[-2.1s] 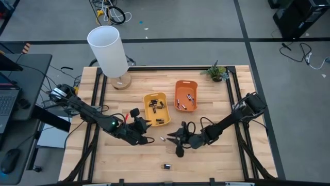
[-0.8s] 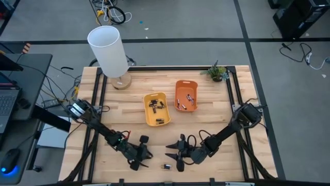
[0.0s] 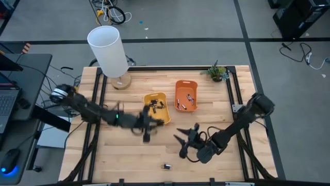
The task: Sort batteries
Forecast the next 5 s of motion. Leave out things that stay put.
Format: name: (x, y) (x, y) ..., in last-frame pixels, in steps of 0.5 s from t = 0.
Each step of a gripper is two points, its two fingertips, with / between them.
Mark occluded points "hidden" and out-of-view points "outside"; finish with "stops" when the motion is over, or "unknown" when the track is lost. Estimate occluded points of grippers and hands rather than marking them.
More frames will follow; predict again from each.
silver battery: (168, 165) (168, 165) (168, 165) (168, 165) (168, 165) (168, 165) (168, 165) (167, 162) (176, 148) (182, 150) (189, 153)
robot's left gripper: (163, 124)/(163, 125) (176, 97)/(176, 98) (185, 92)/(185, 95) (174, 99)/(173, 105) (165, 116)/(165, 123) (158, 141)/(157, 148) (156, 155)/(154, 162) (156, 162)/(154, 168) (161, 164)/(158, 171) (163, 163)/(161, 170) (165, 163)/(163, 170)
robot's right gripper: (174, 135)/(177, 129) (190, 118)/(194, 114) (198, 115)/(203, 111) (195, 120)/(198, 116) (180, 142)/(181, 136) (174, 165)/(173, 159) (172, 170)/(171, 164) (170, 167)/(170, 166) (170, 165)/(170, 164) (177, 159)/(177, 159) (185, 151)/(185, 150)

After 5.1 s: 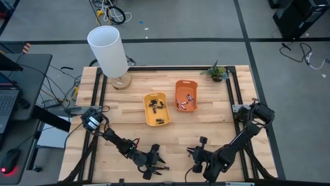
black battery: (165, 168) (167, 164) (174, 144) hidden hidden hidden hidden (151, 110) stops
robot's left gripper: (165, 164)/(164, 169) (166, 163)/(165, 165) (172, 144)/(172, 146) (158, 108)/(158, 110) (154, 108)/(155, 112) (154, 107)/(156, 112) (156, 113)/(158, 118) (156, 120)/(157, 126) stops
robot's right gripper: (187, 150)/(187, 149) (200, 158)/(200, 155) (203, 160)/(203, 158) (201, 163)/(201, 161) (199, 161)/(199, 159) (202, 163)/(203, 162) (203, 154)/(203, 151) (196, 151)/(196, 148) (193, 149)/(190, 143) (187, 144)/(186, 141) (187, 142)/(187, 141)

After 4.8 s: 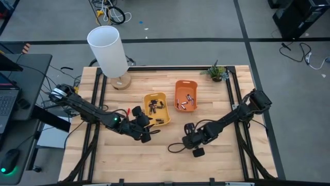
robot's left gripper: (153, 119)/(155, 124) (155, 122)/(156, 127) (154, 125)/(155, 130) (153, 124)/(155, 129) (156, 127)/(158, 131) (156, 126)/(157, 131) (158, 121)/(159, 125) (158, 122)/(160, 127) (163, 128)/(163, 133) (162, 126)/(163, 132) (160, 130)/(161, 135)
robot's right gripper: (188, 143)/(188, 141) (185, 142)/(185, 141) (182, 141)/(182, 141) (182, 130)/(182, 130) (183, 104)/(184, 103) (180, 102)/(183, 98) (180, 111)/(181, 107) (180, 116)/(180, 116) (179, 113)/(179, 112) (179, 111)/(180, 105) (182, 112)/(183, 108)

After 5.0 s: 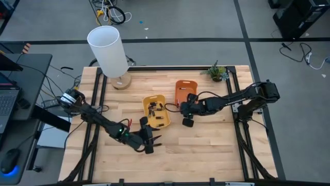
silver battery: (183, 88) (187, 93) (180, 103) (173, 105) stops
orange tray: (186, 96) (188, 101) (183, 110) (177, 111) stops
robot's left gripper: (160, 130)/(161, 135) (154, 131)/(155, 136) (150, 132)/(152, 137) (145, 132)/(147, 137) (143, 131)/(146, 136) (142, 113)/(143, 117) (147, 94)/(149, 96) (146, 80)/(147, 82) (150, 74)/(151, 76) (148, 71)/(149, 72) (146, 66)/(148, 67)
robot's right gripper: (182, 112)/(183, 108) (184, 117)/(184, 117) (183, 129)/(183, 129) (177, 128)/(177, 128) (174, 123)/(174, 119) (177, 83)/(177, 80) (177, 74)/(179, 73) (172, 80)/(175, 78) (176, 83)/(178, 82) (176, 83)/(178, 82) (175, 87)/(177, 85)

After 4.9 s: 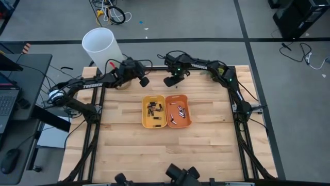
silver battery: (176, 85) (176, 85) hidden hidden hidden hidden hidden hidden (169, 110) stops
robot's left gripper: (146, 67)/(148, 69) (144, 63)/(145, 65) (144, 62)/(145, 63) (145, 64)/(146, 65) (149, 63)/(150, 65) (159, 72)/(160, 74) (161, 89)/(161, 91) (153, 94)/(153, 96) (138, 106)/(138, 106) (141, 113)/(141, 113) (144, 112)/(144, 112)
robot's right gripper: (173, 85)/(176, 84) (175, 87)/(177, 86) (185, 86)/(186, 85) (187, 82)/(188, 82) (188, 78)/(188, 77) (183, 94)/(183, 94) (177, 104)/(177, 103) (182, 104)/(184, 98) (193, 115)/(194, 110) (190, 123)/(190, 118) (189, 116)/(190, 111)

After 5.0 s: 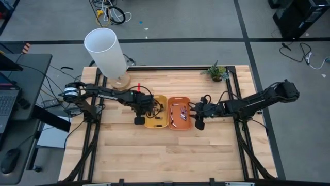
robot's left gripper: (144, 112)/(144, 112) (144, 114)/(144, 114) (144, 113)/(144, 113) (143, 112)/(143, 112) (140, 101)/(140, 101) (141, 96)/(141, 96) (138, 100)/(138, 100) (136, 103)/(136, 103) (135, 105)/(135, 105) (133, 103)/(133, 103) (131, 103)/(131, 103)
robot's right gripper: (189, 116)/(190, 111) (188, 117)/(189, 113) (190, 131)/(190, 129) (189, 132)/(188, 130) (194, 132)/(194, 130) (201, 111)/(201, 111) (210, 103)/(210, 103) (207, 103)/(207, 103) (207, 104)/(207, 104) (205, 106)/(205, 106) (205, 108)/(205, 108)

